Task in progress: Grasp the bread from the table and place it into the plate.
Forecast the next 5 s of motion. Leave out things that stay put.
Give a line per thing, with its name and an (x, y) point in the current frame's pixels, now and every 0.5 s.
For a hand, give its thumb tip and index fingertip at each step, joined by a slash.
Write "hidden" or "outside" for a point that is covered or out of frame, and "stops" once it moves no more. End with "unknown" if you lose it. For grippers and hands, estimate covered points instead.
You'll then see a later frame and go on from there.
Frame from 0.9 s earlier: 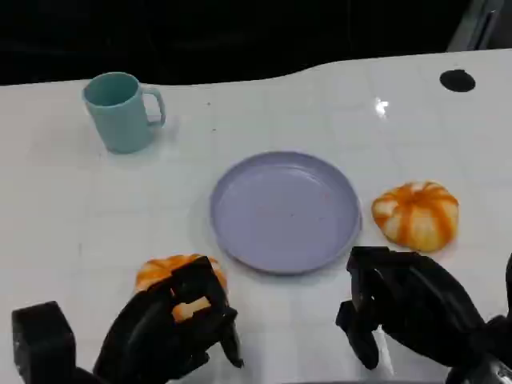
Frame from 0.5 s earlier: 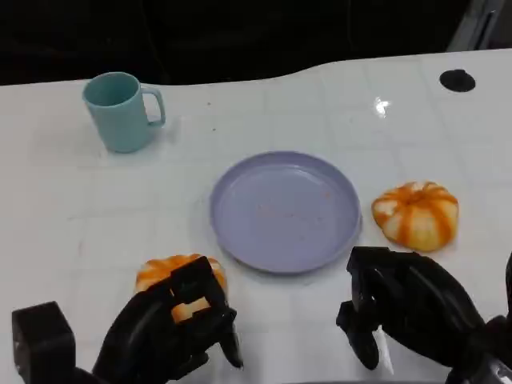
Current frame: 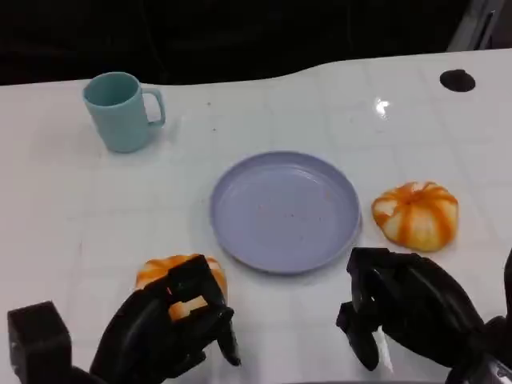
orange striped bread roll: (181, 294) (181, 294) (181, 294) (181, 294) (183, 291) (171, 280) (175, 243) (197, 194) (234, 166) (263, 188) (267, 214)
left robot hand: (236, 363)/(222, 309) (222, 310)/(239, 251) (184, 330)/(210, 235) (166, 331)/(193, 239) (165, 324)/(193, 255) (162, 311)/(176, 257) (174, 278)/(176, 227) (200, 234)/(195, 181) (234, 207)/(231, 153) (253, 221)/(264, 169) (259, 231)/(280, 174)

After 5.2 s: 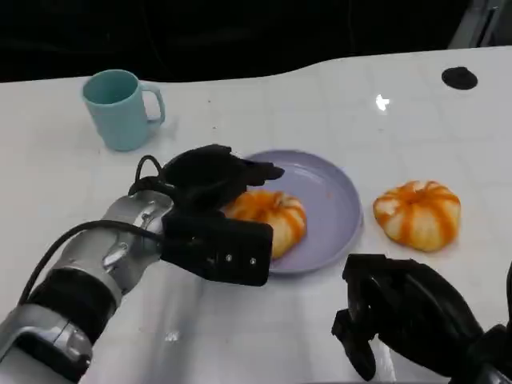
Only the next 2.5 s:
left robot hand: (258, 234)/(282, 172) (264, 231)/(285, 159) (257, 276)/(261, 212) (242, 346)/(229, 290) (240, 382)/(228, 317) (238, 373)/(226, 308)
right robot hand: (368, 378)/(358, 330) (370, 379)/(361, 332) (370, 379)/(360, 331) (370, 378)/(360, 330) (372, 376)/(362, 329) (375, 370)/(366, 322)

